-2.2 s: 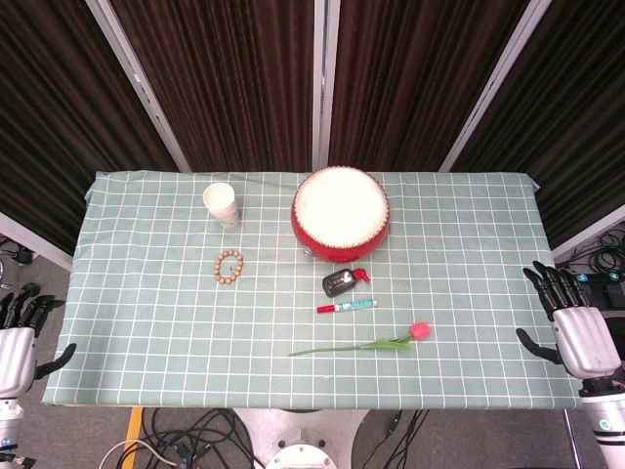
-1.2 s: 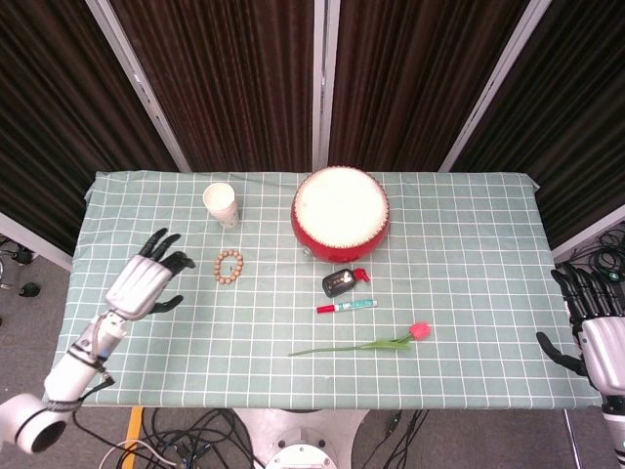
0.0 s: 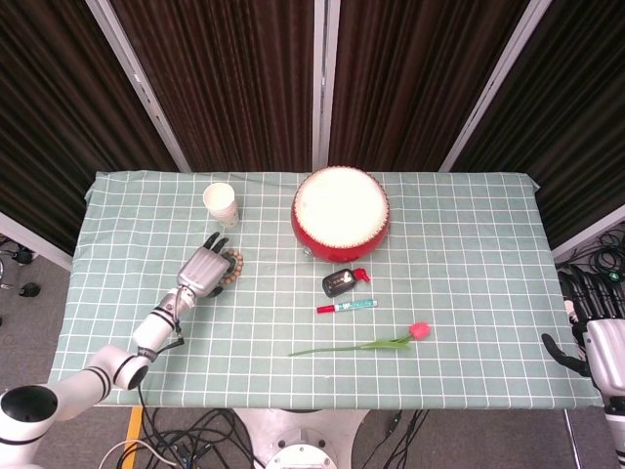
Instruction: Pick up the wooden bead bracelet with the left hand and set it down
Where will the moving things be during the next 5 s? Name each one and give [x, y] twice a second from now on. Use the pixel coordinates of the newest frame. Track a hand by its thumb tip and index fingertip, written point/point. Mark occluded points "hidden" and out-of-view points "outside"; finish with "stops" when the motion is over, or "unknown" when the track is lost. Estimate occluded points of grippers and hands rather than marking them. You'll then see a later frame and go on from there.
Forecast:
wooden bead bracelet: [228, 267] [228, 267] [229, 267] [233, 274] [233, 282] [231, 282] [231, 280] [231, 280] [228, 284] [226, 288] [226, 290]
left robot hand: [222, 287]/[231, 270] [225, 282]/[230, 273] [227, 280]/[229, 275] [228, 278]/[230, 275] [223, 279]/[230, 282] [220, 280]/[239, 282] [221, 277]/[239, 279] [226, 279]/[239, 280] [224, 282]/[237, 283] [222, 285]/[235, 289] [216, 281]/[235, 291]

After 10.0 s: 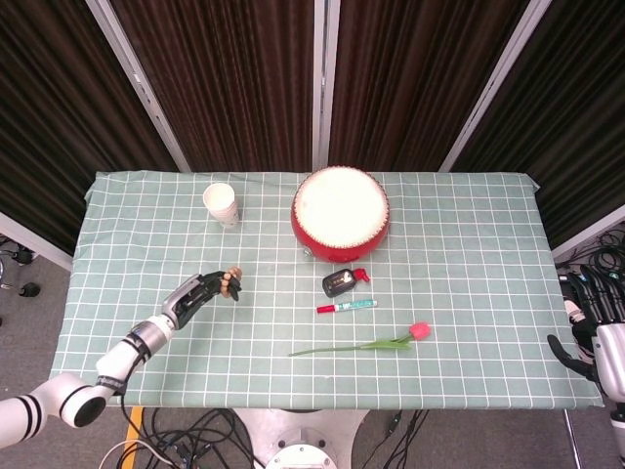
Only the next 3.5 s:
wooden bead bracelet: [230, 281] [230, 281] [229, 282] [230, 283] [229, 281] [233, 283] [242, 302] [243, 308]
left robot hand: [221, 282]/[240, 290] [225, 285]/[238, 289] [223, 286]/[238, 290] [217, 289]/[238, 290] [216, 291]/[239, 289] [219, 297]/[237, 283] [186, 307]/[189, 271] [114, 297]/[107, 257]
right robot hand: [549, 336]/[569, 274] [549, 335]/[568, 273] [549, 335]/[569, 273] [550, 336]/[571, 275] [551, 337]/[573, 275] [551, 337]/[574, 275] [546, 337]/[565, 276] [534, 335]/[547, 274]

